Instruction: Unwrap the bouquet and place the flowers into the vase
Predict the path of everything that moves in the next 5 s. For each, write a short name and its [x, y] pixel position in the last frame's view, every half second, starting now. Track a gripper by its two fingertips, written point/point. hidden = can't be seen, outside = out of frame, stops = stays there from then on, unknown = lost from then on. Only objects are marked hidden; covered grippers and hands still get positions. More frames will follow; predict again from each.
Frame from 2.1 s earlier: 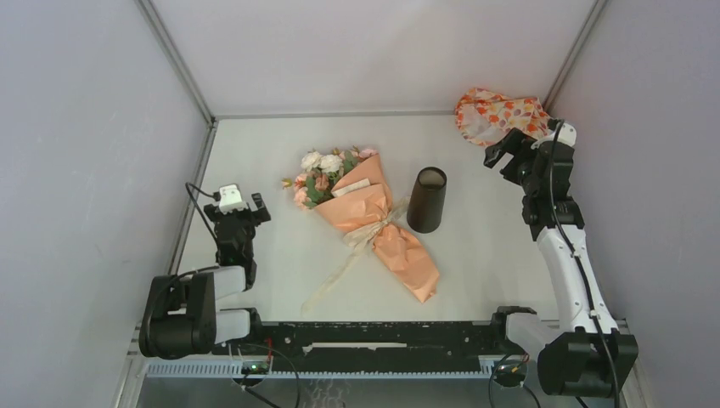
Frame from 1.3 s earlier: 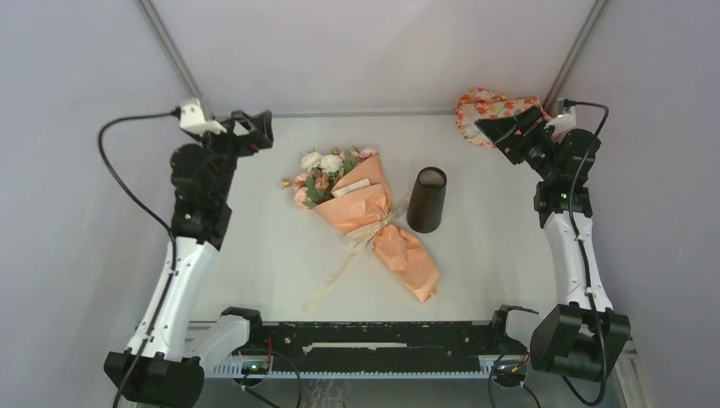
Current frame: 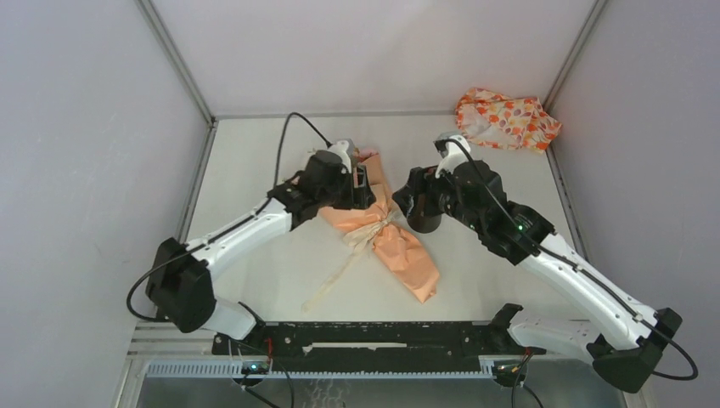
peach wrapping paper: [380, 223] [380, 223] [381, 223] [369, 228] [357, 232] [345, 236] [339, 224] [353, 195] [353, 195] [341, 182] [339, 190]
pink and white flowers: [330, 180] [330, 180] [330, 180] [329, 179] [327, 178] [326, 177] [325, 169] [324, 155] [323, 147] [315, 137] [315, 139]
cream ribbon: [360, 242] [360, 242] [360, 242] [350, 247] [339, 252] [329, 257] [329, 234] [344, 210] [347, 201] [335, 177] [328, 174]
robot's left gripper: [353, 198]/[375, 199] [362, 231]/[375, 233] [364, 234]/[376, 236] [370, 239]/[376, 241] [361, 237]/[361, 237] [329, 231]/[329, 231] [328, 211]/[328, 211] [358, 156]/[358, 156] [351, 150]/[351, 150] [305, 85]/[305, 85] [279, 95]/[281, 94]
robot's right gripper: [394, 195]/[420, 188] [407, 198]/[434, 194] [407, 200]/[433, 196] [406, 202]/[431, 198] [401, 207]/[426, 202] [377, 223]/[400, 217] [372, 236]/[393, 230] [376, 234]/[398, 225] [369, 239]/[390, 227] [329, 248]/[346, 236] [308, 219]/[323, 209]

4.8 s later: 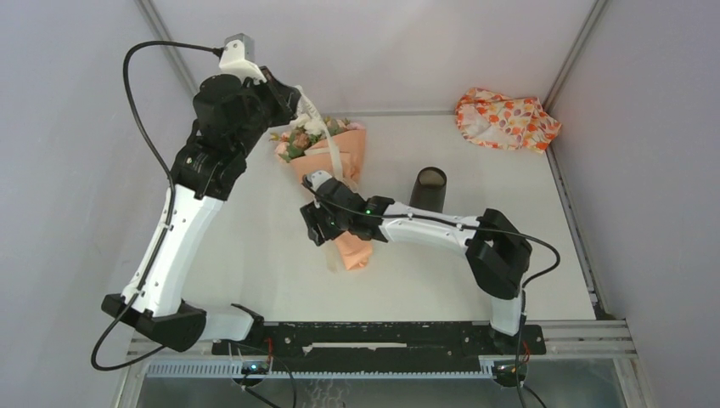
cream ribbon: [331, 171] [322, 180] [316, 187] [315, 190] [313, 189] [319, 188] [328, 187] [336, 187] [343, 188] stops
robot's left gripper: [297, 90]/[297, 90] [265, 106]/[269, 105] [262, 113]/[267, 112] [243, 127]/[248, 124] [221, 146]/[225, 142] [184, 164]/[188, 159] [195, 160]/[206, 149] [288, 162]/[296, 159] [328, 186]/[331, 186] [331, 184]/[334, 184] [339, 183]/[342, 183]
robot's right gripper: [311, 233]/[327, 222] [321, 205]/[336, 197] [343, 198]/[358, 191] [347, 189]/[353, 187] [363, 181]/[363, 181] [394, 151]/[394, 151] [419, 127]/[419, 127] [423, 118]/[434, 119] [418, 132]/[429, 133] [416, 136]/[427, 137] [413, 139]/[425, 139]

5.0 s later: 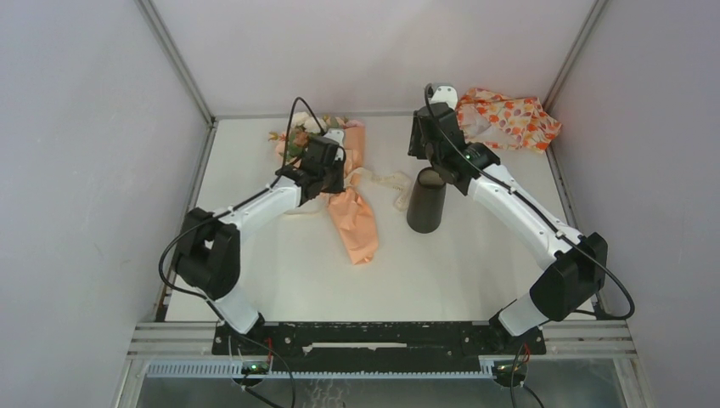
cream ribbon: [343, 188] [343, 188] [343, 188] [344, 188] [349, 189] [344, 186] [340, 189] [334, 191] [331, 193] [326, 200] [324, 203]
robot's left gripper: [339, 184]/[342, 184] [334, 193]/[337, 194] [336, 189]/[340, 190] [338, 191]/[344, 192] [349, 193]/[349, 193] [345, 177]/[345, 177] [345, 177]/[345, 177] [339, 174]/[339, 174] [328, 160]/[328, 160] [277, 113]/[277, 113] [234, 100]/[238, 98]
robot's right gripper: [413, 140]/[425, 140] [414, 142]/[425, 142] [414, 146]/[425, 147] [412, 147]/[423, 147] [409, 149]/[418, 149] [388, 157]/[396, 157] [352, 187]/[361, 185] [345, 204]/[352, 202] [352, 208]/[359, 207] stops

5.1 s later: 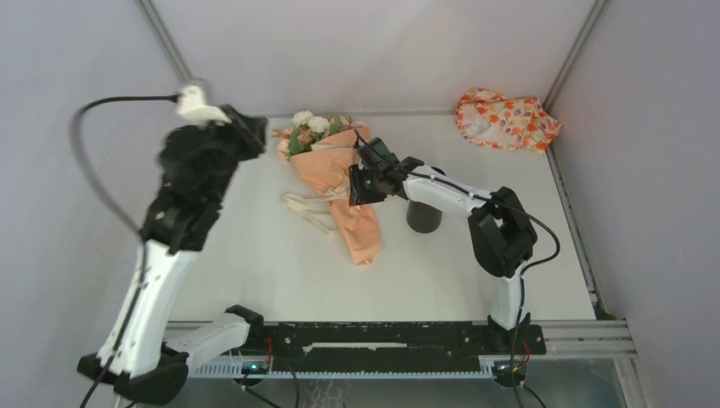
cream ribbon: [324, 203] [332, 204] [334, 205] [336, 207] [329, 206] [311, 197] [277, 184] [246, 214] [248, 226] [250, 233] [250, 233]
robot's left gripper: [262, 119]/[267, 118] [318, 191]/[329, 188] [331, 196]/[346, 193] [340, 202]/[344, 201] [333, 189]/[333, 189] [309, 150]/[309, 150] [215, 95]/[216, 95] [175, 135]/[184, 127] [224, 170]/[241, 145] [239, 174]/[257, 154] [250, 175]/[269, 156]
robot's right gripper: [352, 202]/[362, 200] [353, 180]/[363, 180] [358, 190]/[368, 190] [361, 189]/[371, 189] [363, 193]/[372, 193] [363, 196]/[372, 196] [362, 196]/[371, 196] [359, 186]/[370, 186] [353, 177]/[365, 176] [356, 186]/[369, 185] [363, 197]/[368, 197]

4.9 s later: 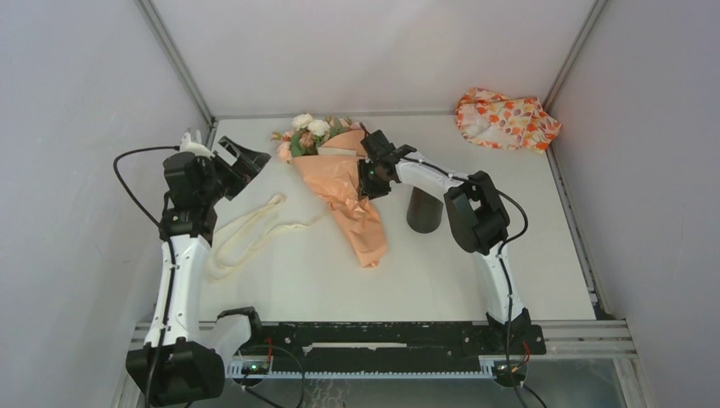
peach wrapping paper: [343, 189] [340, 193] [326, 192] [341, 190] [349, 196] [346, 202] [337, 212] [333, 216] stops
pink and white flowers: [315, 139] [315, 141] [310, 145] [311, 142] [313, 143] [316, 147] [317, 152] stops
robot's left gripper: [249, 174]/[268, 156] [251, 178]/[269, 159] [247, 185]/[267, 166] [247, 183]/[267, 164] [253, 186]/[272, 167] [230, 181]/[252, 161] [216, 186]/[239, 164] [217, 186]/[240, 164] [230, 187]/[252, 166] [286, 195]/[311, 181] [301, 200]/[327, 189]
robot's right gripper: [361, 196]/[370, 196] [366, 200]/[366, 200] [346, 191]/[346, 191] [368, 183]/[368, 183] [364, 186]/[364, 186] [313, 206]/[313, 206] [294, 253]/[299, 251] [295, 251]/[308, 245] [339, 191]/[352, 187] [400, 153]/[417, 152] [439, 166]/[455, 167]

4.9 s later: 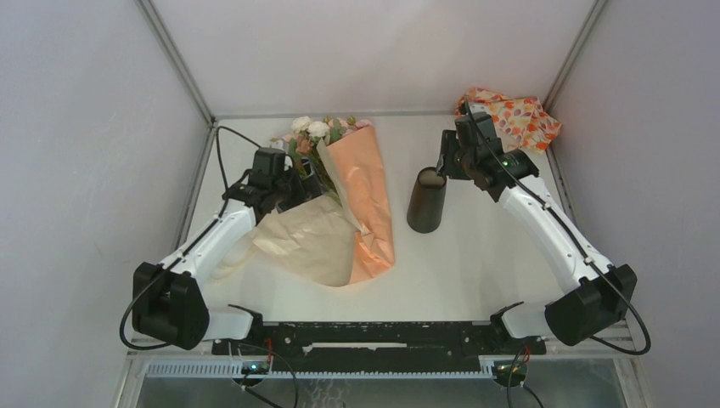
peach wrapping paper: [331, 216] [331, 216] [331, 216] [331, 216] [331, 216] [331, 216] [331, 216] [331, 216] [330, 215] [338, 208] [346, 207]
dark tapered vase: [426, 201] [426, 201] [438, 199] [449, 198] [459, 197] [465, 197] stops
robot's left gripper: [301, 201]/[327, 190] [301, 198]/[327, 187] [302, 197]/[327, 185] [302, 196]/[328, 185] [304, 195]/[329, 184] [305, 196]/[330, 184] [307, 194]/[332, 183] [323, 193]/[348, 183] [356, 174]/[356, 174] [406, 146]/[406, 146] [436, 175]/[443, 173]
robot's right gripper: [439, 166]/[456, 167] [433, 181]/[446, 182] [439, 179]/[446, 180] [459, 181]/[466, 181] [483, 182]/[490, 182] [486, 183]/[494, 183] [488, 163]/[500, 165] [490, 141]/[508, 145] [474, 150]/[493, 153] [473, 156]/[491, 159] [471, 157]/[489, 160]

